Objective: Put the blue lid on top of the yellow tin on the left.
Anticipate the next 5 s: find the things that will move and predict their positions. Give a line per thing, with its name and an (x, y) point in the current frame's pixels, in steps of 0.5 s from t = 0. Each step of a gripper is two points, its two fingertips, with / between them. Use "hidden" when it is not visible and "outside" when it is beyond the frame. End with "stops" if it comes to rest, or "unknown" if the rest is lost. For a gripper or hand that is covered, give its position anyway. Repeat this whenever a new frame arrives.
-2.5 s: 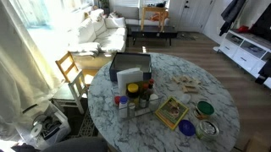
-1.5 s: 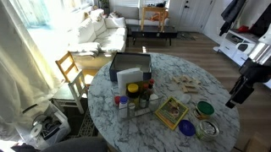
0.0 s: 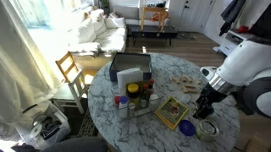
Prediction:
gripper: (197, 103)/(195, 117) (196, 105)/(194, 119) (193, 114)/(192, 130) (189, 116)/(188, 131) (189, 116)/(188, 131) (187, 117)/(186, 131) (185, 119)/(185, 132) (185, 121)/(184, 132) (185, 119)/(184, 132) (184, 119)/(185, 132) (185, 120)/(187, 133)

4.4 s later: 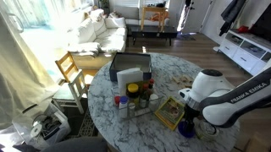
blue round lid: (186, 129) (186, 129) (186, 130) (186, 130) (186, 131) (187, 131) (188, 129) (188, 125) (189, 122) (198, 114) (207, 114)
gripper: (184, 119)/(185, 132) (185, 119)/(186, 132) (186, 123)/(188, 137) (186, 124)/(188, 138) (186, 124)/(188, 139) (187, 125)/(189, 140) (187, 126)/(189, 141) (186, 128)/(187, 134) (186, 123)/(186, 124) (201, 113)/(201, 114) (204, 114)/(205, 114)

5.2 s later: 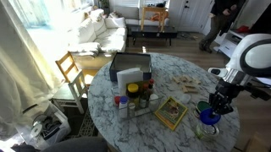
blue round lid: (210, 117) (215, 124) (214, 127) (210, 126) (210, 125) (210, 125) (210, 125) (209, 125) (209, 126) stops
gripper: (210, 117)/(210, 117) (216, 125)/(217, 125) (216, 130)/(216, 131) (210, 124)/(211, 125) (210, 125)/(210, 125) (210, 126)/(210, 126) (210, 126)/(211, 126) (208, 123)/(213, 128) (207, 119)/(216, 128) stops

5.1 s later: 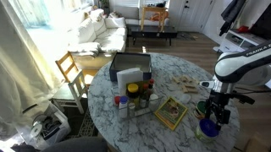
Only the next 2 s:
gripper: (207, 120)/(218, 130) (208, 120)/(218, 130) (206, 111)/(216, 121) (213, 86)/(222, 97) (229, 73)/(239, 85)

